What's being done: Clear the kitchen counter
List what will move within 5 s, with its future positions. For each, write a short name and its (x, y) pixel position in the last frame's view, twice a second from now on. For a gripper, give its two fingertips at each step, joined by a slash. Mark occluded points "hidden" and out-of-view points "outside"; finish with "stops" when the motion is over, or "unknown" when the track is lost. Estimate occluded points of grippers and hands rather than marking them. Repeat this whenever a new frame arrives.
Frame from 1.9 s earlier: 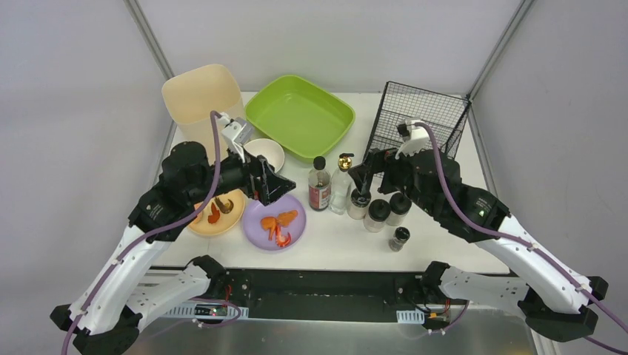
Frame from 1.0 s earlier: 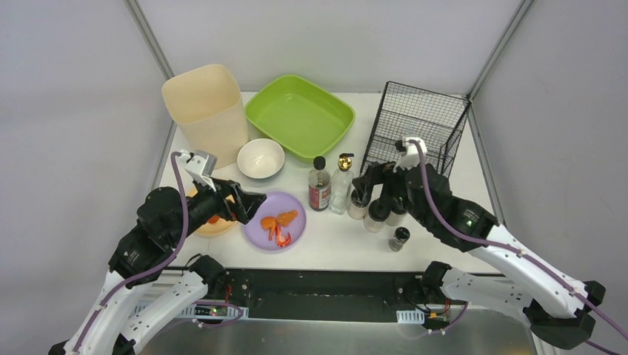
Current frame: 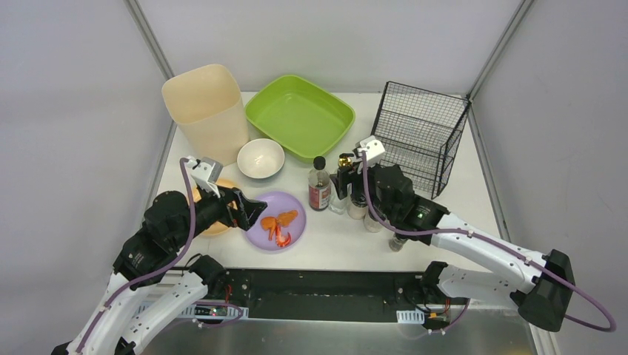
clear glass bottle with gold pourer: (341, 186) (341, 186) (341, 186) (342, 184) (344, 166) (359, 127) (382, 99) (392, 76) (403, 65) (407, 67) (402, 80)
robot's right gripper: (331, 174)/(351, 164) (333, 174)/(347, 167) (339, 169)/(345, 166) (338, 169)/(346, 165) (338, 150)/(347, 146) (356, 105)/(366, 101) (380, 73)/(389, 69) (391, 49)/(400, 45) (405, 38)/(414, 35) (411, 40)/(419, 37) (405, 56)/(411, 54)

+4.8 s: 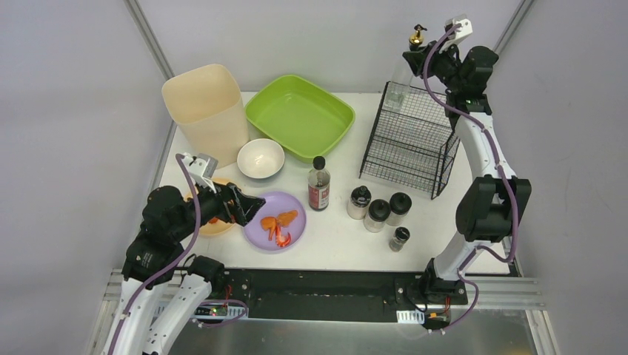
clear glass bottle with gold pourer: (403, 75) (398, 90) (398, 97) (397, 103) stops
robot's right gripper: (407, 51)/(414, 48) (401, 67)/(407, 65) (398, 82)/(404, 79) (397, 85)/(403, 82) (396, 85)/(404, 81) (392, 87)/(413, 79) (387, 105)/(412, 96) (363, 138)/(388, 124) (324, 177)/(346, 159) (312, 176)/(338, 161) (309, 169)/(329, 162)

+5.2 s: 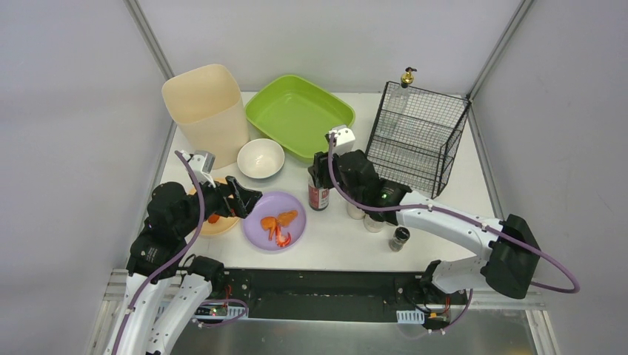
sauce bottle with red label: (319, 186) (317, 186) (339, 164) (368, 135) (401, 108) (430, 98) (437, 88) (426, 105) (419, 118) stops
robot's right gripper: (309, 168)/(323, 163) (311, 166)/(321, 163) (320, 159)/(330, 155) (346, 109)/(357, 105) (405, 73)/(418, 72) (443, 59)/(455, 61) (454, 49)/(465, 52) (441, 65)/(451, 67) (431, 91)/(440, 93) (430, 93)/(439, 96) (424, 92)/(436, 95)

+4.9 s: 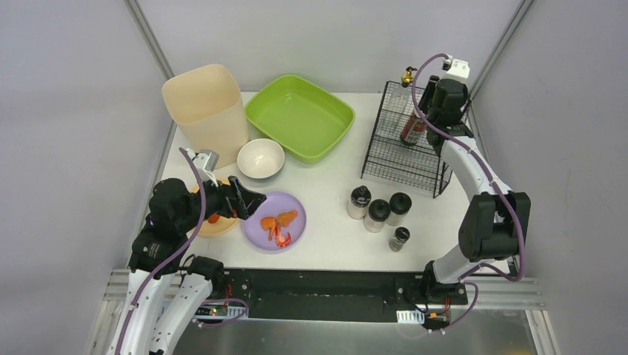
spice jar with black spout lid: (359, 202) (359, 202) (359, 202) (359, 202) (359, 202) (359, 202) (359, 202) (359, 202) (359, 202) (358, 202) (359, 179)
robot's right gripper: (427, 93)/(436, 95) (415, 84)/(439, 89) (422, 76)/(454, 86) (377, 110)/(410, 117) (358, 138)/(387, 141) (347, 165)/(377, 167) (348, 178)/(378, 178) (345, 188)/(373, 187) (348, 195)/(371, 194) stops

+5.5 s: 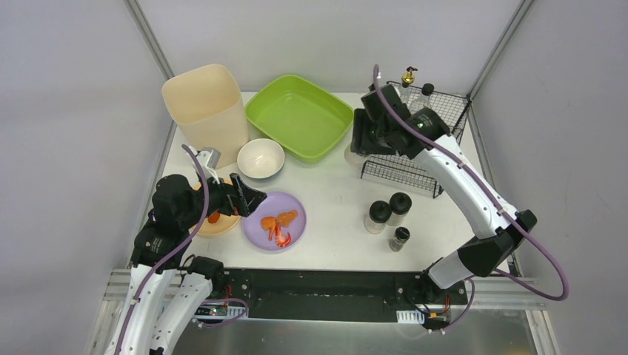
spice jar with black spout lid: (359, 149) (386, 134) (398, 125) (396, 127) (390, 137) stops
robot's right gripper: (355, 146)/(375, 148) (383, 125)/(403, 129) (392, 115)/(411, 121) (390, 116)/(408, 122) (387, 125)/(404, 132) (384, 131)/(400, 138) (383, 131)/(401, 138) (379, 125)/(401, 133) (378, 145)/(405, 152) (376, 190)/(404, 193) (370, 205)/(397, 209)

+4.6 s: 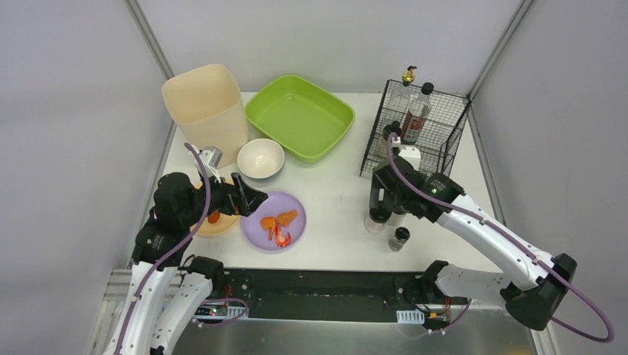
spice jar with flat black lid: (377, 217) (377, 217) (376, 217) (372, 216) (374, 193) (377, 170) (391, 149) (418, 142) (430, 135) (428, 132) (423, 138)
robot's right gripper: (376, 199)/(404, 201) (368, 205)/(395, 210) (364, 205)/(391, 210) (366, 207)/(387, 211) (362, 206)/(381, 210) (354, 170)/(374, 174) (392, 135)/(412, 144) (419, 129)/(438, 139) (432, 120)/(449, 131) (429, 117)/(445, 128) (421, 127)/(437, 137)

